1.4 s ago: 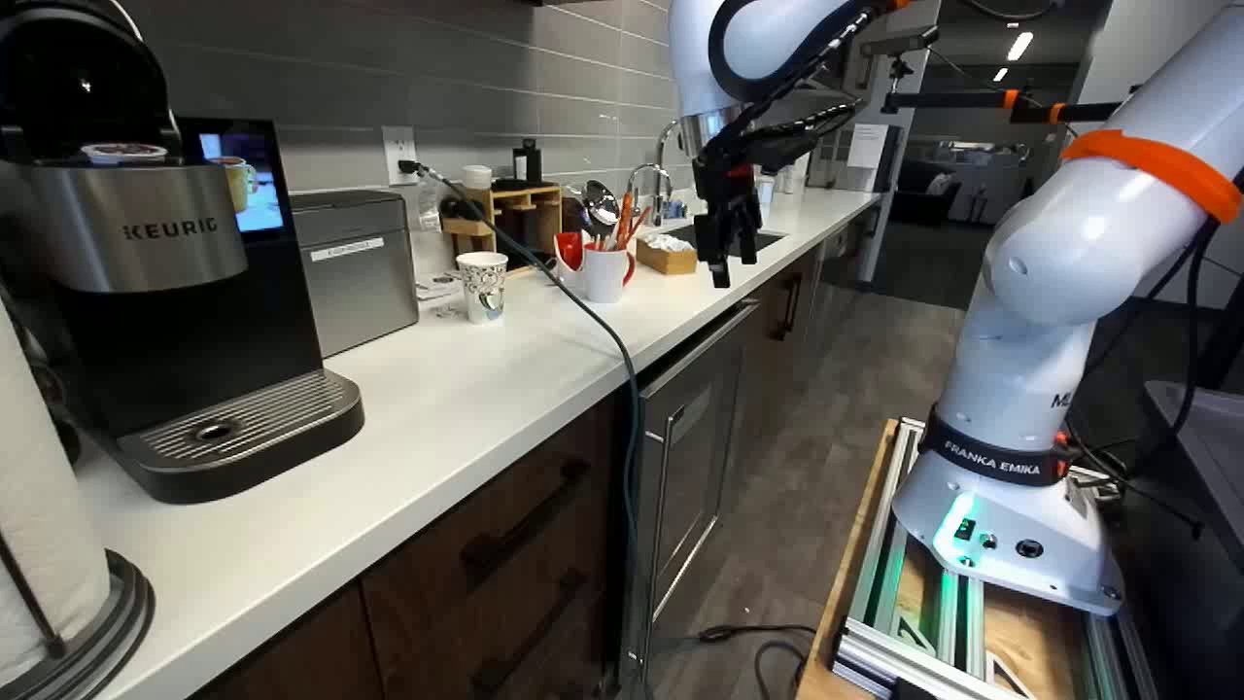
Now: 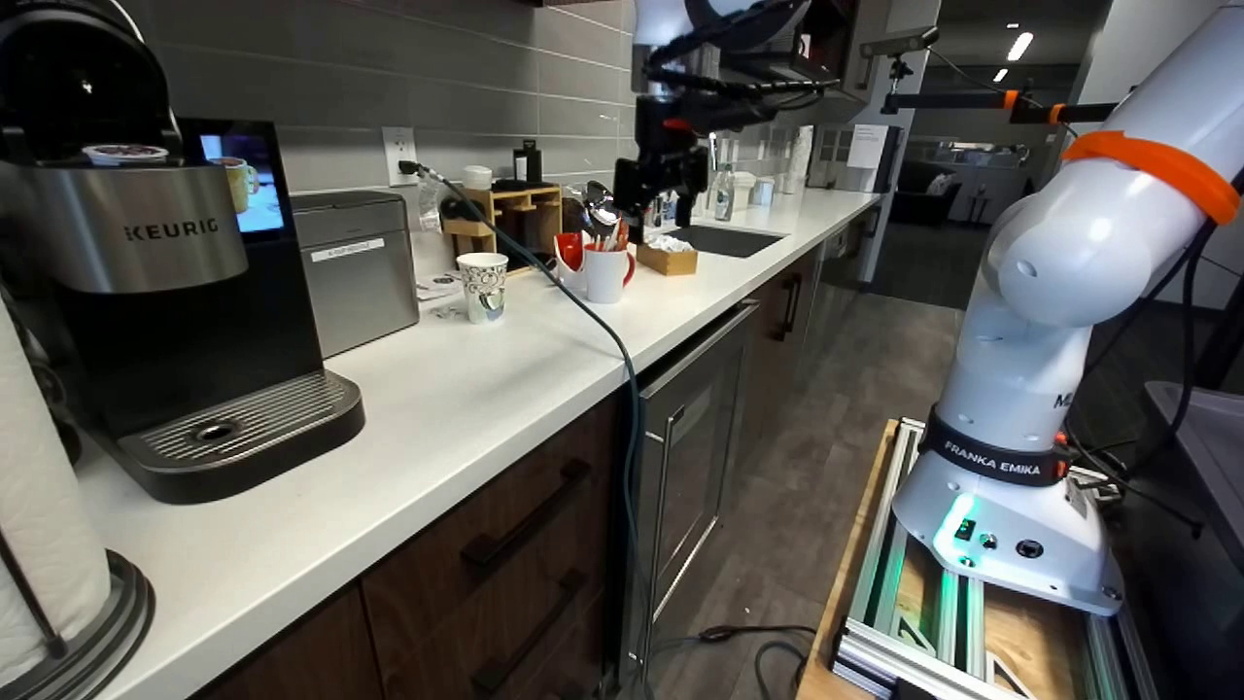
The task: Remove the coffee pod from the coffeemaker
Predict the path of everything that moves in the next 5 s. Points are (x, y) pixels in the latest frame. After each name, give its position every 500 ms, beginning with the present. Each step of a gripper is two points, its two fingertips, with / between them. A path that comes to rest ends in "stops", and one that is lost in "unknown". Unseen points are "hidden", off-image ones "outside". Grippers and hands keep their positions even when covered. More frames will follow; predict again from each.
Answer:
gripper: (682, 228)/(640, 245) (537, 163)/(476, 166) (469, 147)/(401, 145) (397, 119)/(307, 101) (297, 102)/(191, 102) (196, 99)/(61, 102) (187, 130)/(53, 135) (154, 132)/(55, 132) (97, 130)/(80, 129) (129, 107)/(57, 101) (189, 115)/(45, 106)

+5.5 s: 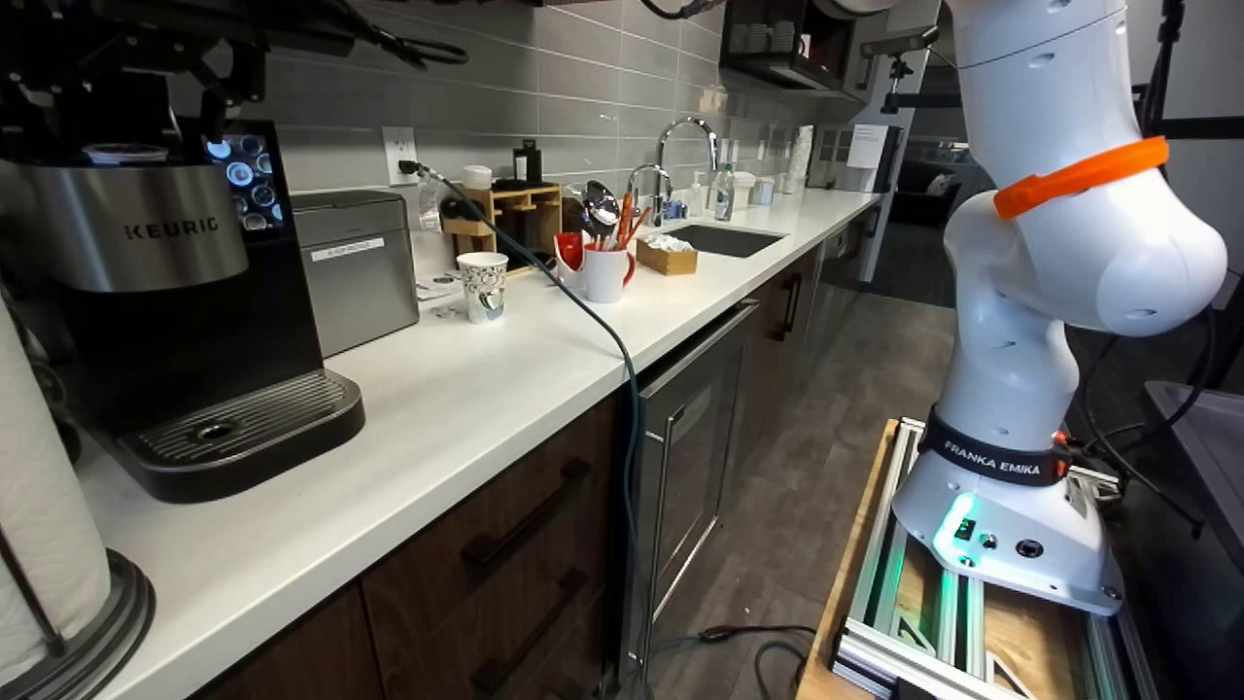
white coffee pod: (130, 179) (130, 173) (129, 166) (122, 147) (166, 89) (326, 116) (454, 201) (526, 268) (565, 313) (554, 331) (546, 344)
gripper: (204, 131)/(66, 128) (203, 147)/(75, 147) (169, 150)/(92, 149) (154, 118)/(73, 114) (151, 40)/(60, 27) (377, 94)/(321, 90) (508, 213)/(471, 218) (584, 285)/(554, 292) (580, 300)/(548, 302) (569, 318)/(538, 320) (569, 310)/(518, 313)

